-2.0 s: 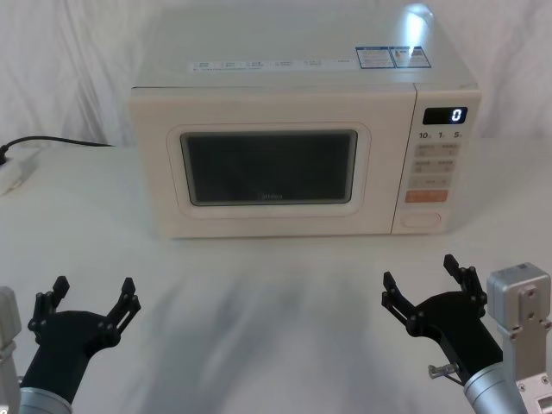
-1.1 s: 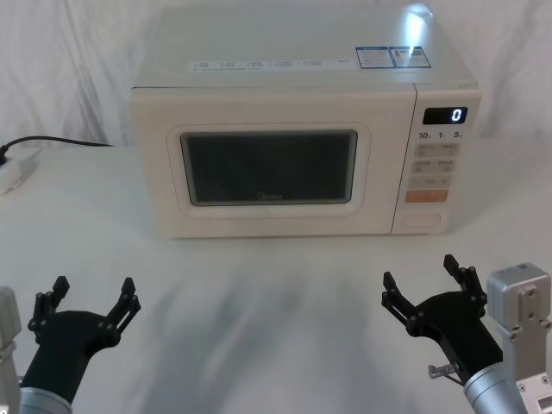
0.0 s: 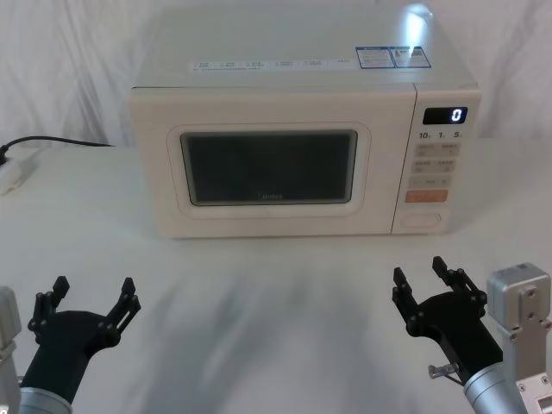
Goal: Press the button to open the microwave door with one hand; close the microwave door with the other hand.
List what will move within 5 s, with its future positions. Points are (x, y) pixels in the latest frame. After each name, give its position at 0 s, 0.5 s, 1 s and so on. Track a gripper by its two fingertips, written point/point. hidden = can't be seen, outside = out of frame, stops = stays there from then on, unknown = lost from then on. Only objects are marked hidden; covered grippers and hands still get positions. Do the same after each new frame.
robot's right gripper: (396, 264)/(433, 255) (411, 263)/(421, 261) (419, 263)/(421, 263) (429, 247)/(431, 246) (434, 234)/(436, 233) (437, 227)/(438, 227) (423, 226)/(425, 226) (420, 224)/(422, 223) (421, 220)/(423, 220) (419, 218)/(420, 218) (417, 217)/(419, 216)

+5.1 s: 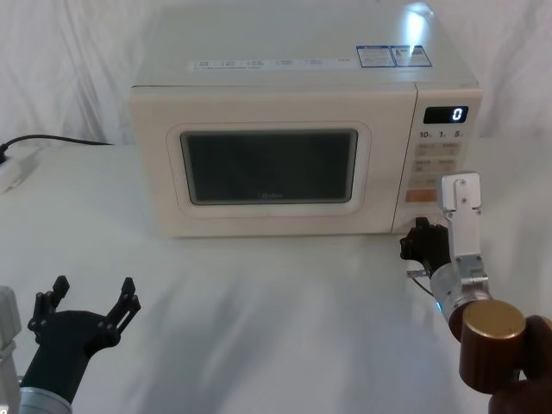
white microwave door: (274, 161) (274, 161) (274, 161) (274, 161) (275, 184) (247, 227) (205, 251) (195, 254) stops
robot's right gripper: (418, 216)/(419, 216) (419, 214)/(421, 214) (422, 211)/(423, 211) (423, 210)/(424, 210) (424, 211)/(425, 211) (424, 210)/(426, 210) (411, 212)/(412, 212) (405, 227)/(406, 226) (428, 231)/(435, 229) (468, 236)/(499, 233) (471, 241)/(527, 236)

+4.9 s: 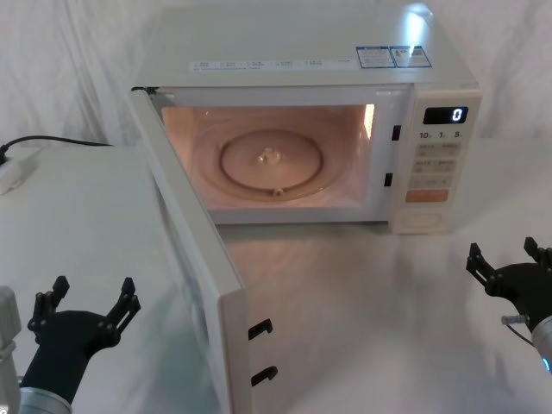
white microwave door: (195, 254) (195, 254) (195, 254) (195, 254) (195, 254) (195, 254) (195, 254) (195, 254) (195, 254) (199, 252) (219, 246)
robot's left gripper: (62, 277)/(123, 278) (62, 277)/(123, 278) (62, 277)/(123, 278) (65, 277)/(121, 277) (80, 277)/(106, 277) (100, 277)/(102, 277) (92, 281)/(93, 281) (102, 269)/(103, 269) (137, 250)/(139, 251) (180, 253)/(182, 253) (221, 233)/(223, 234)

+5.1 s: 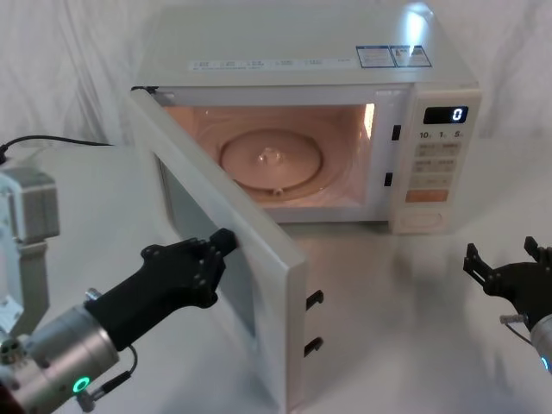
white microwave door: (224, 244) (244, 230) (257, 218) (268, 205) (273, 193) (275, 185) (275, 177) (274, 169) (274, 164) (273, 161) (272, 159)
robot's left gripper: (227, 231)/(229, 231) (238, 204)/(240, 205) (249, 178)/(251, 178) (250, 155)/(251, 156) (246, 140)/(248, 141) (247, 136)/(248, 136) (262, 124)/(263, 125) (257, 117)/(259, 117) (250, 115)/(251, 115) (244, 114)/(245, 114) (254, 112)/(255, 113)

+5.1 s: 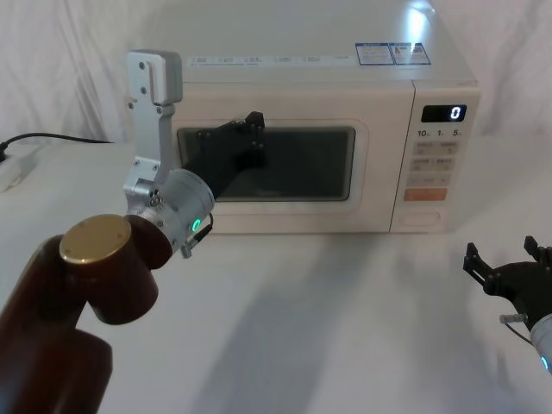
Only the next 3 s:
robot's left gripper: (256, 114)/(258, 114) (226, 132)/(227, 133) (169, 169)/(186, 171) (92, 210)/(138, 212) (36, 265)/(97, 262) (35, 273)/(95, 269) (35, 272)/(96, 268)

